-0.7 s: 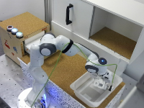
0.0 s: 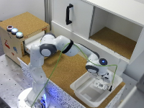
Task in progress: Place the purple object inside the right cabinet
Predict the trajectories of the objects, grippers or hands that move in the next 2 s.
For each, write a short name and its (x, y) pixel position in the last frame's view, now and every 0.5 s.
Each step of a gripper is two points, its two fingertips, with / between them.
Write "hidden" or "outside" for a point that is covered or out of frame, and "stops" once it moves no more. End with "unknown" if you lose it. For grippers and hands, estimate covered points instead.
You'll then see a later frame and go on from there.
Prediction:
gripper: (103, 82)/(98, 80) (103, 82)/(100, 81) (101, 71)/(98, 70) (98, 54)/(95, 53) (100, 45)/(97, 44)

